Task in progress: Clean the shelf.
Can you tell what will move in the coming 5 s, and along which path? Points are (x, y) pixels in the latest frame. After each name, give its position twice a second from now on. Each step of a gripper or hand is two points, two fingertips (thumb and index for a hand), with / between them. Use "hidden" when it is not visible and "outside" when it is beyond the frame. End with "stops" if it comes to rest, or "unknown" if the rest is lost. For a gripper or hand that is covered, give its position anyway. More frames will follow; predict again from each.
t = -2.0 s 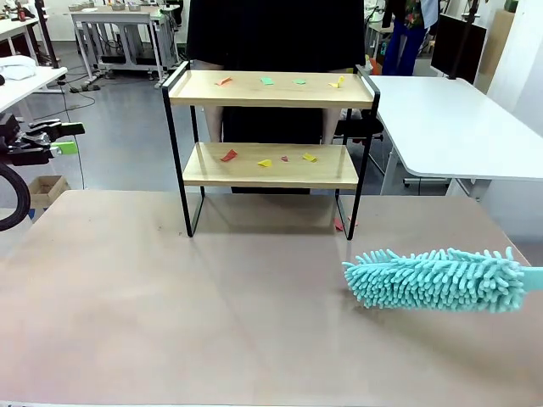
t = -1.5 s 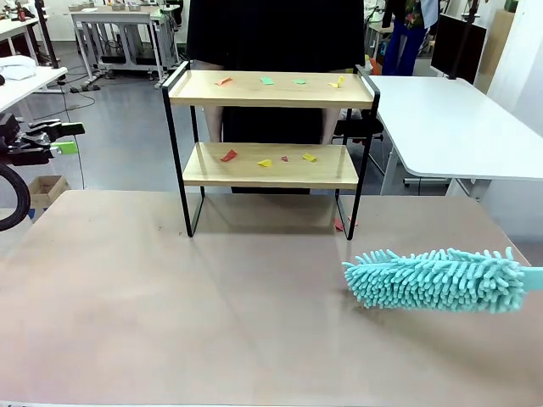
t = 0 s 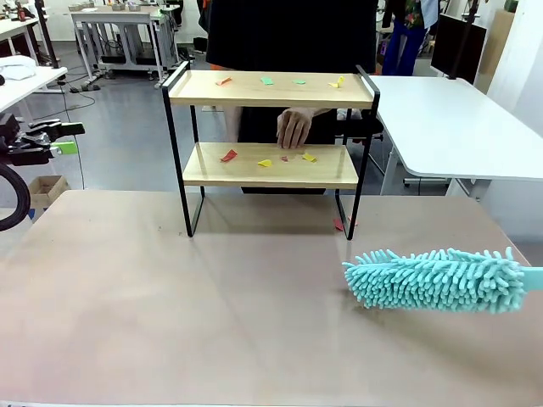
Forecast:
turquoise microfiber duster: (476, 280) (476, 280) (465, 272) (377, 212) (347, 196) (318, 180) (287, 164) (257, 150) (235, 140) (227, 137) (222, 140)
hand on the left: (238, 161)/(233, 174) (236, 161)/(232, 174) (227, 161)/(223, 174) (225, 161)/(221, 174) stops
hand on the right: (278, 136)/(279, 147) (278, 136)/(279, 147) (278, 136)/(279, 147) (294, 113)/(296, 116) (304, 132)/(307, 139) (314, 151)/(317, 162) (320, 163)/(323, 176) stops
robot's right gripper: outside outside outside (472, 230)/(470, 234) (374, 204)/(370, 205) (362, 200)/(357, 201) (347, 194)/(342, 195) (299, 176)/(293, 176) (262, 168)/(255, 167) (247, 166)/(241, 165) (236, 176)/(230, 175)

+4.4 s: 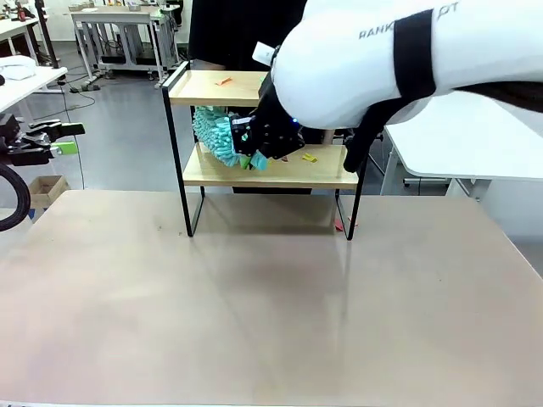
turquoise microfiber duster: (227, 137) (224, 138) (216, 150) (215, 152) (236, 152) (289, 153) (336, 154) (355, 151) (355, 151) (352, 138) (350, 159)
yellow paper scrap: hidden (265, 163) hidden hidden hidden hidden hidden (344, 235) stops
tiny pink paper scrap: (284, 159) (284, 159) hidden hidden hidden hidden hidden (367, 235) stops
yellow paper scrap: (310, 158) (310, 158) hidden hidden hidden hidden hidden (337, 207) stops
robot's right gripper: (249, 167)/(243, 166) (239, 173)/(233, 171) (231, 191)/(225, 190) (230, 193)/(225, 192) (248, 192)/(242, 190) (298, 195)/(292, 193) (367, 198)/(361, 196) (377, 191)/(370, 191) (375, 193)/(368, 193) (378, 170)/(371, 170) (396, 175)/(390, 175)

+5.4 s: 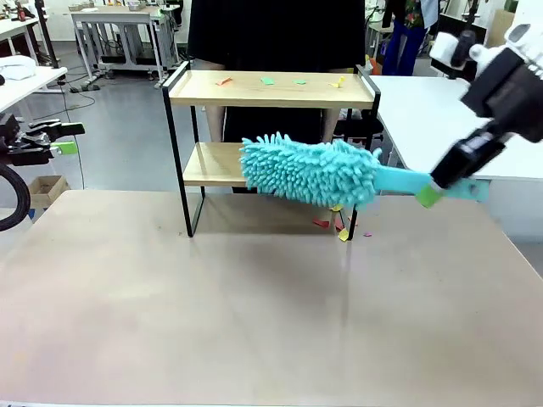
turquoise microfiber duster: (348, 176) (389, 234) (459, 270) (470, 275) (469, 277) (469, 277) (469, 277) (469, 277) (469, 277) (453, 267) (377, 208)
hand on the left: (222, 161)/(218, 174) (222, 161)/(218, 174) (222, 161)/(218, 174) (222, 161)/(218, 174) (236, 146)/(231, 159) (267, 79)/(263, 91) (268, 49)/(260, 67) (267, 53)/(258, 71) (267, 53)/(258, 71) (265, 53)/(258, 71) (266, 54)/(260, 62)
hand on the right: (320, 163)/(323, 176) (320, 163)/(323, 176) (320, 163)/(323, 176) (320, 163)/(323, 176) (320, 163)/(323, 176) (320, 163)/(323, 176) (323, 163)/(327, 176) (331, 163)/(334, 176) (333, 163)/(337, 176) (328, 163)/(331, 176) (324, 163)/(327, 176)
robot's right gripper: (423, 200)/(419, 201) (500, 242)/(498, 244) outside outside outside outside outside outside outside outside (517, 201)/(517, 205)

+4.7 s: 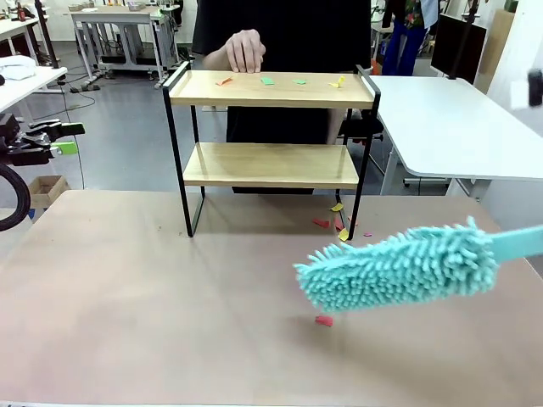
turquoise microfiber duster: (443, 259) (328, 165) (216, 55) (193, 23) (183, 17) (181, 20) (181, 34) (181, 53) (183, 63) (183, 67) (185, 69)
hand on the left: (264, 53)/(258, 71) (262, 74)/(256, 80) (238, 153)/(234, 167) (226, 160)/(222, 173) stops
robot's right gripper: outside (450, 162)/(449, 164) (282, 68)/(274, 66) (240, 47)/(231, 44) (234, 45)/(225, 42) (195, 47)/(186, 43) (197, 64)/(188, 61) (183, 83)/(175, 81) (179, 88)/(171, 85) (177, 96)/(170, 94) (179, 97)/(172, 94)

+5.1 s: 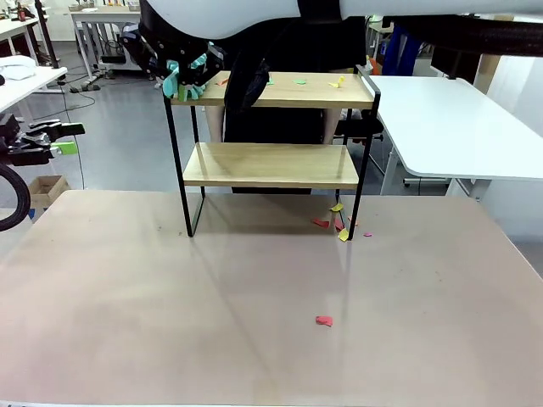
turquoise microfiber duster: (185, 69) (232, 65) (295, 63) (359, 58) (393, 37) (374, 21) (345, 17) (306, 27) (355, 159) (406, 237) (405, 239)
orange paper scrap: (224, 81) (228, 81) hidden hidden (361, 86) stops
green paper scrap: (266, 81) hidden (292, 81) hidden (415, 231) (402, 248) (402, 248) (402, 248) (402, 248) hidden hidden
small green paper scrap: (300, 81) (300, 81) (300, 81) hidden (408, 237) (408, 237) (408, 237) (408, 237) (408, 237) hidden hidden
twisted yellow paper scrap: (338, 82) (338, 82) (338, 82) hidden (358, 212) (349, 214) stops
robot's right gripper: (181, 96)/(174, 94) (224, 87)/(217, 85) (298, 85)/(291, 83) (371, 84)/(363, 84) (404, 46)/(395, 47) (397, 43)/(388, 43) (370, 31)/(362, 31) (371, 52)/(364, 51) (445, 160)/(442, 164) (501, 232)/(500, 237) (501, 235)/(500, 240)

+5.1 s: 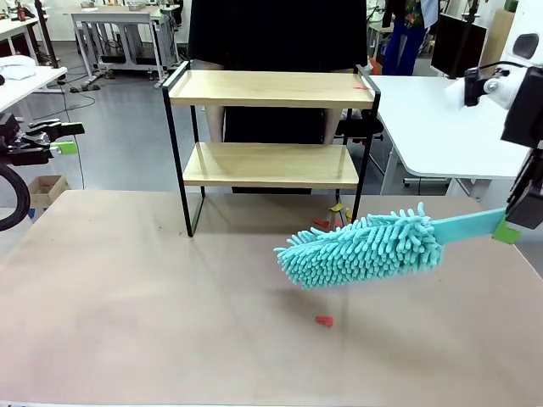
turquoise microfiber duster: (405, 239) (394, 224) (383, 208) (377, 199) stops
robot's left gripper: (77, 148)/(84, 129) (77, 148)/(84, 129) (78, 149)/(84, 130) (116, 181)/(117, 158) (146, 175)/(141, 154) (150, 173)/(144, 152) (191, 189)/(193, 163) (218, 217)/(225, 193) (235, 219)/(246, 195) (259, 231)/(269, 204) (296, 234)/(303, 206)
robot's right gripper: (501, 235)/(500, 240) (501, 235)/(500, 240) (495, 230)/(494, 234) (476, 184)/(478, 188) (482, 190)/(486, 193) stops

